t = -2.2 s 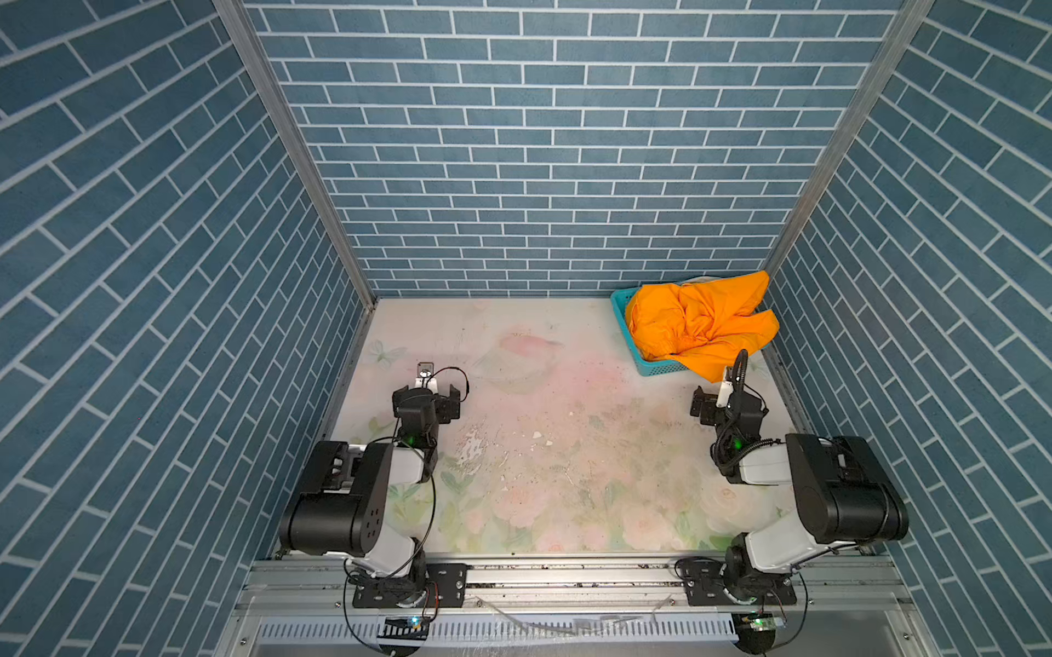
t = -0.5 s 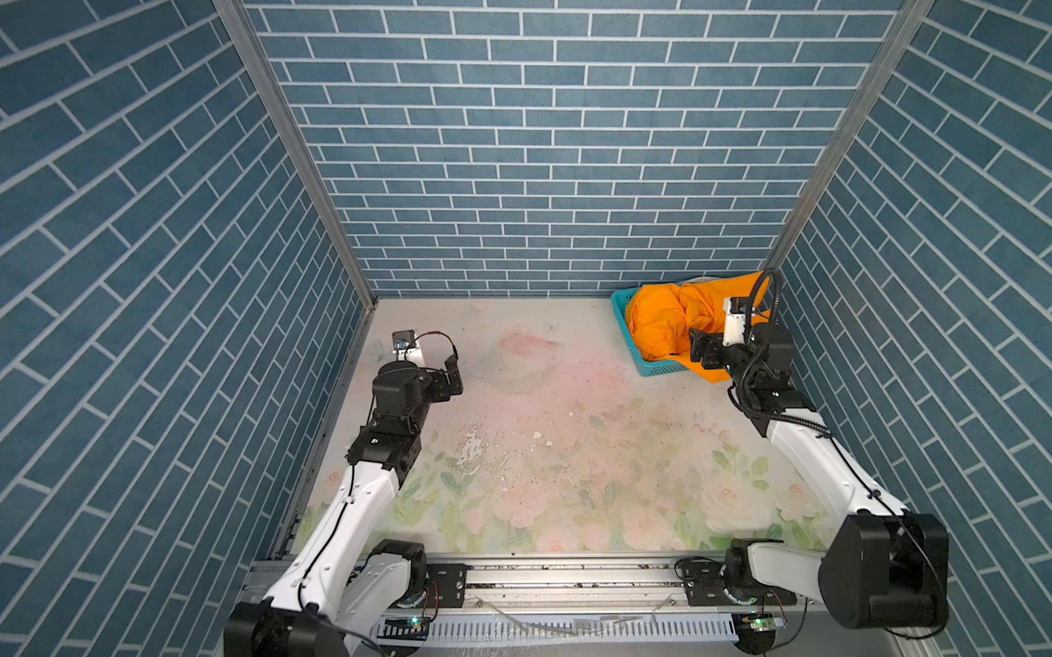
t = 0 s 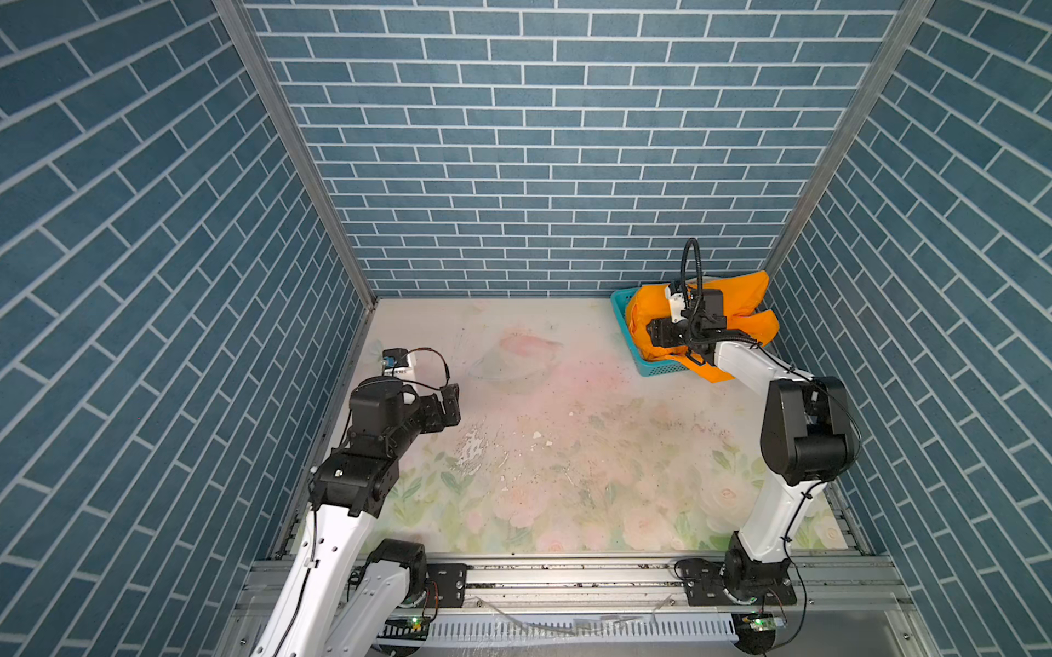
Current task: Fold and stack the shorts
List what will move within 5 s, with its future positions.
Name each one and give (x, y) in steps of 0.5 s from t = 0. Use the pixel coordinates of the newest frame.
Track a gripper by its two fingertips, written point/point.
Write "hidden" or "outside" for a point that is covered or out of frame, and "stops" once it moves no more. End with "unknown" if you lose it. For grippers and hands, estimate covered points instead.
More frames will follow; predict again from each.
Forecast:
orange shorts: (699, 324) (700, 325) (630, 347) (576, 419) (565, 443) (565, 442) (563, 439) (562, 435) (562, 435) (564, 434) (573, 436)
robot's left gripper: (410, 393)/(457, 388) (406, 407)/(454, 403) (398, 399)/(449, 399) (408, 410)/(457, 418) (424, 410)/(470, 416) (434, 402)/(478, 405) (438, 395)/(481, 398) (438, 393)/(481, 396) (439, 392)/(482, 394) (433, 395)/(477, 399) (489, 387)/(526, 403)
robot's right gripper: (647, 327)/(672, 324) (659, 305)/(659, 305) (602, 254)/(602, 253) (535, 333)/(535, 333) (517, 347)/(532, 339) (554, 457)/(576, 441) (534, 468)/(561, 457) (554, 461)/(579, 455) (536, 453)/(563, 443) (544, 458)/(553, 453) (599, 447)/(600, 447)

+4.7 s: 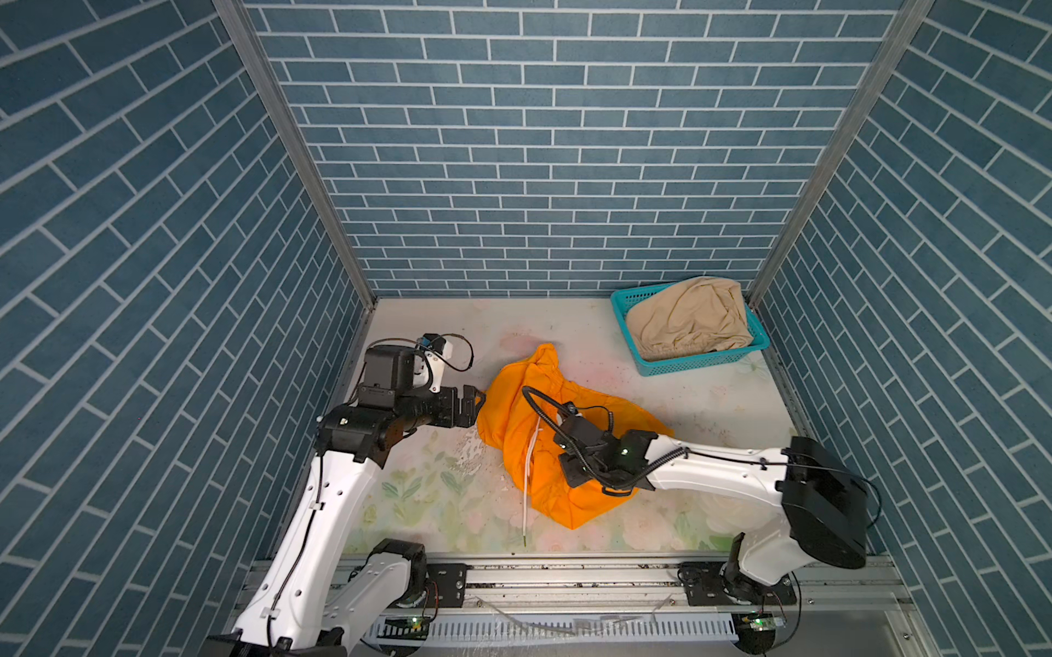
orange shorts: (565, 434) (579, 437) (579, 437) (580, 440) (580, 438) (580, 436) (576, 438) (574, 440) (574, 440) (570, 424) (536, 358)
robot's left gripper: (444, 393)/(486, 397) (507, 374)/(542, 392) (533, 366)/(564, 383) (545, 380)/(558, 388) (525, 353)/(527, 354) (475, 423)/(499, 427) (496, 366)/(532, 374) (517, 375)/(548, 385) (532, 388)/(535, 389) (518, 352)/(521, 353) (452, 292)/(456, 294)
robot's right gripper: (571, 457)/(572, 457) (604, 445)/(604, 445) (603, 447)/(604, 447) (608, 448)/(609, 448) (623, 424)/(624, 424) (602, 393)/(602, 392) (609, 420)/(610, 419) (610, 419)/(611, 419) (611, 421)/(612, 421) (606, 389)/(607, 389) (617, 290)/(617, 290)

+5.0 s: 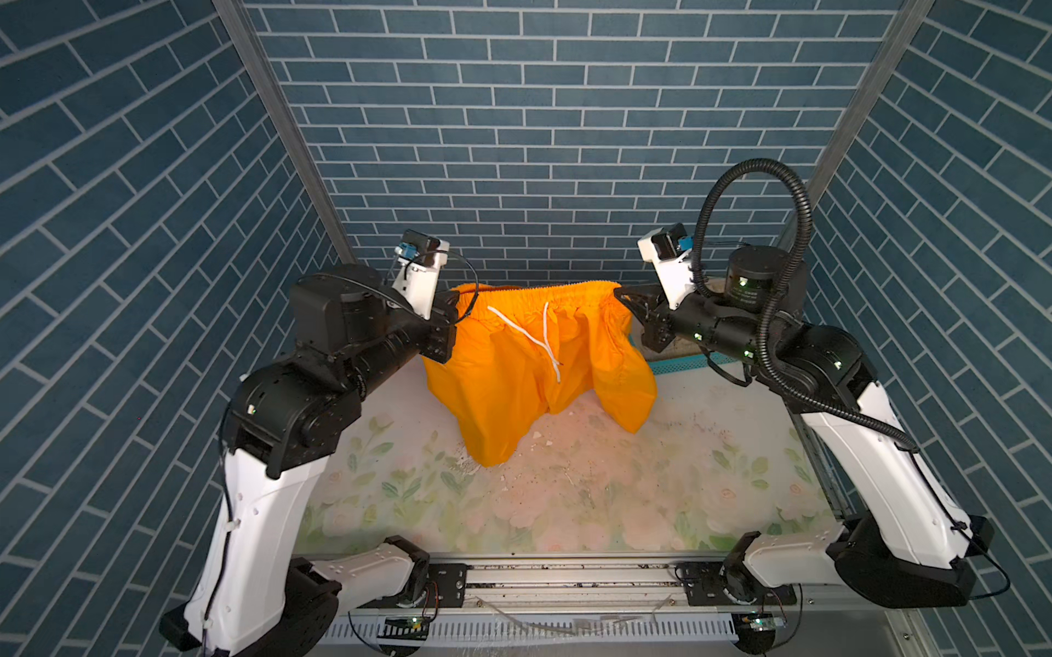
orange shorts: (536, 358) (510, 407) (500, 383) (510, 406) (514, 425) stops
robot's left gripper: (452, 292)/(456, 294) (459, 325)/(462, 327) (375, 293)/(379, 294) (434, 304)/(436, 304) (442, 317)/(444, 318) (411, 309)/(450, 311) (447, 356)/(486, 353) (462, 401)/(501, 401) (450, 413)/(491, 416) stops
robot's right gripper: (617, 290)/(617, 290) (598, 339)/(598, 338) (638, 295)/(638, 294) (585, 282)/(585, 282) (553, 307)/(554, 306) (571, 311)/(587, 302) (669, 349)/(693, 334) (676, 375)/(700, 357) (668, 379)/(694, 358) (662, 368)/(687, 345) (652, 367)/(667, 356)

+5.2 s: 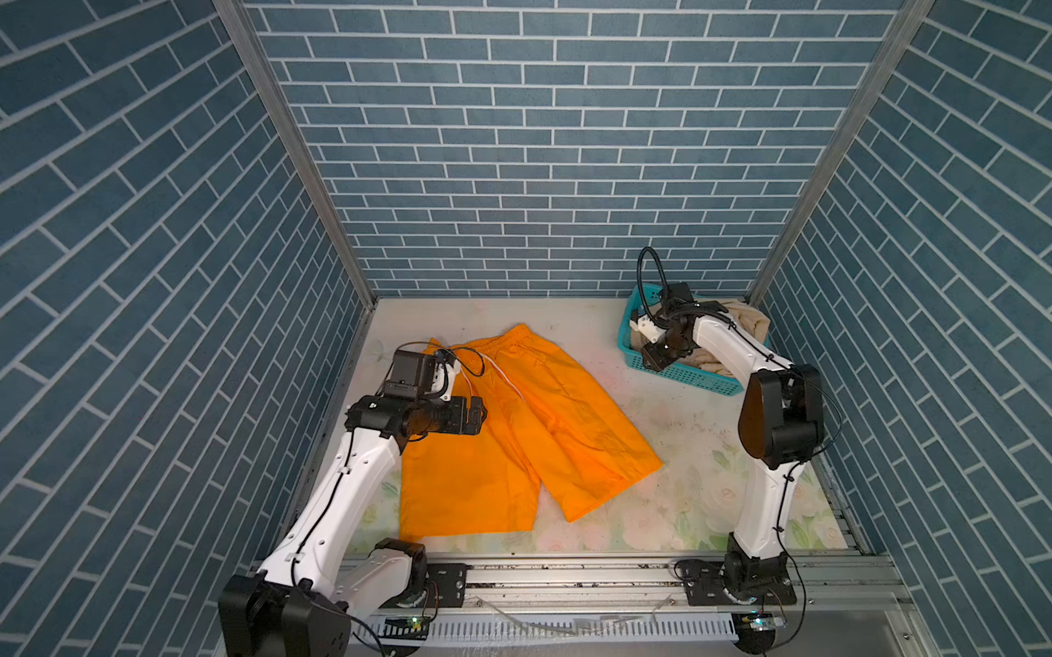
orange shorts: (511, 432) (511, 432) (511, 432) (511, 432) (511, 432) (511, 432) (512, 432) (515, 432) (524, 430) (532, 415) (531, 409)
teal plastic basket: (690, 342) (703, 351) (738, 347) stops
beige shorts: (700, 335) (712, 356) (746, 353) stops
robot's left gripper: (444, 412)/(486, 414) (446, 419)/(487, 419) (457, 439)/(497, 434) (463, 436)/(506, 436) (425, 381)/(469, 375) (424, 394)/(468, 389) (430, 382)/(472, 378) (455, 343)/(491, 344) (483, 357)/(513, 357) (460, 358)/(491, 349) (431, 360)/(466, 347)
robot's right gripper: (643, 366)/(655, 359) (638, 341)/(641, 339) (671, 322)/(675, 321) (661, 317)/(680, 315) (570, 459)/(587, 446) (526, 517)/(547, 498) (533, 510)/(540, 505) (556, 498)/(557, 498) (582, 484)/(583, 484) (613, 453)/(613, 453) (610, 397)/(622, 396)

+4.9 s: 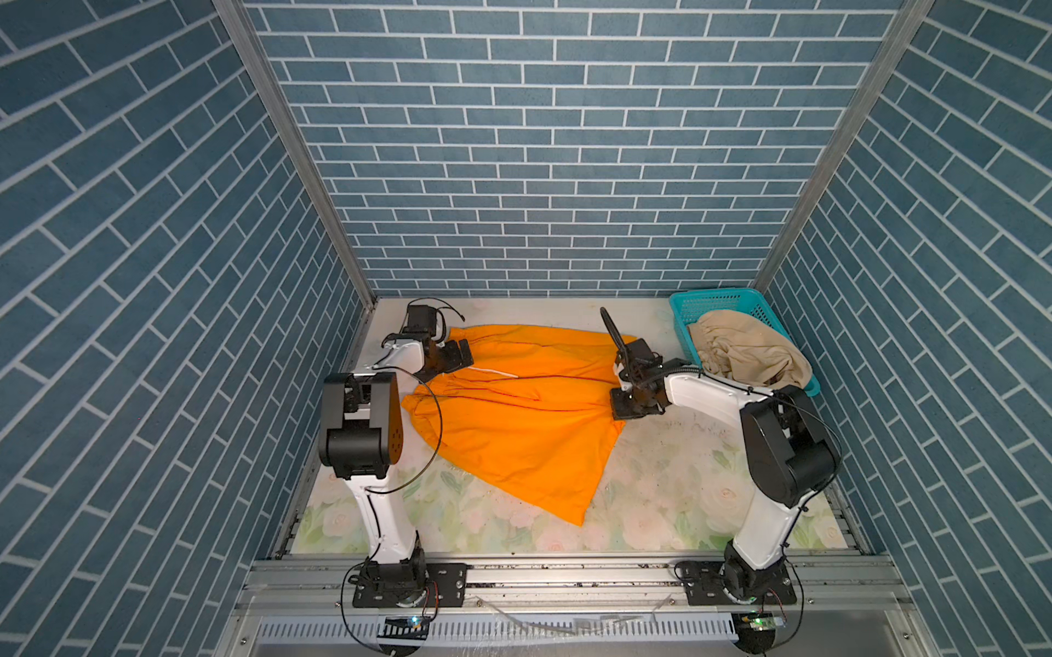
orange shorts: (531, 409) (531, 409) (539, 412) (547, 416) (552, 417) (554, 413) (558, 402) (560, 406) stops
robot's left gripper: (437, 370)/(470, 357) (409, 370)/(447, 354) (401, 417)/(438, 394) (397, 424)/(435, 402) (419, 454)/(449, 431) (435, 442)/(437, 440) (425, 412)/(428, 411) (423, 426)/(426, 425) (429, 429)/(431, 428) (429, 413)/(432, 412) (447, 418)/(449, 417)
robot's right gripper: (617, 412)/(618, 412) (608, 422)/(628, 420) (576, 514)/(597, 508) (603, 512)/(604, 512) (632, 515)/(633, 515) (642, 499)/(643, 500) (676, 463)/(677, 463) (689, 445)/(690, 445) (667, 395)/(668, 394) (659, 378)/(660, 378) (686, 404)/(687, 404)

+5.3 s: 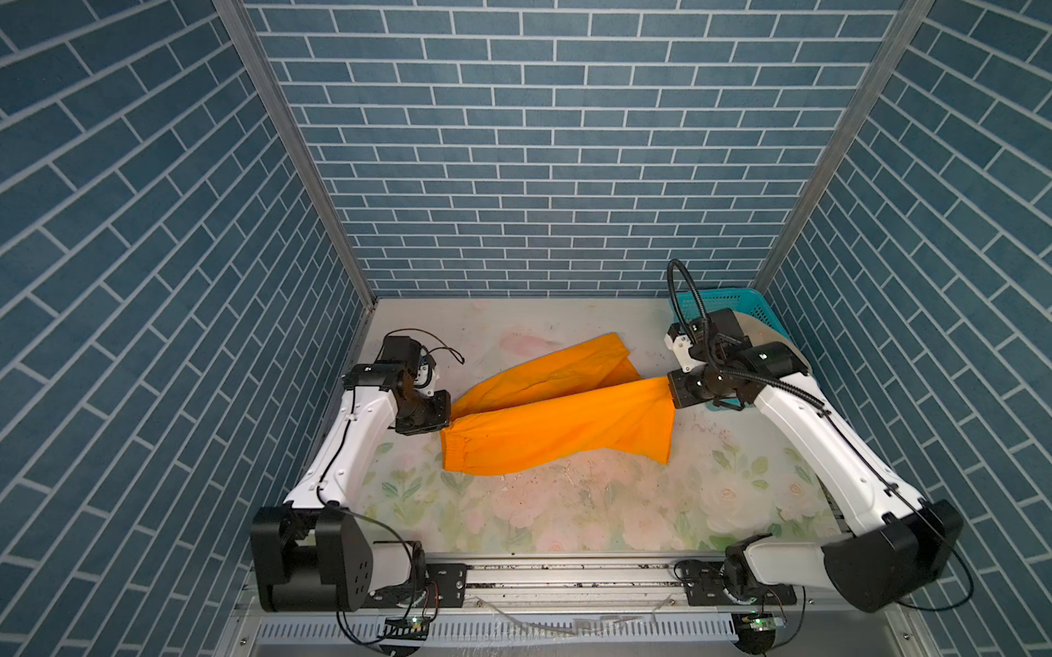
robot's left gripper: (444, 424)/(446, 424) (439, 427)/(441, 427) (441, 424)/(443, 423) (415, 404)/(444, 392) (429, 395)/(467, 381) (461, 400)/(494, 388) (456, 409)/(490, 399) (453, 406)/(487, 396) (457, 388)/(492, 381) (460, 406)/(494, 398) (455, 404)/(491, 397)
robot's right gripper: (674, 390)/(674, 389) (644, 361)/(645, 360) (636, 354)/(637, 354) (633, 341)/(635, 340) (620, 333)/(638, 329) (619, 368)/(634, 367) (606, 341)/(614, 340) (606, 342)/(618, 341) (624, 359)/(636, 359) (607, 348)/(613, 349) (614, 358)/(632, 359)

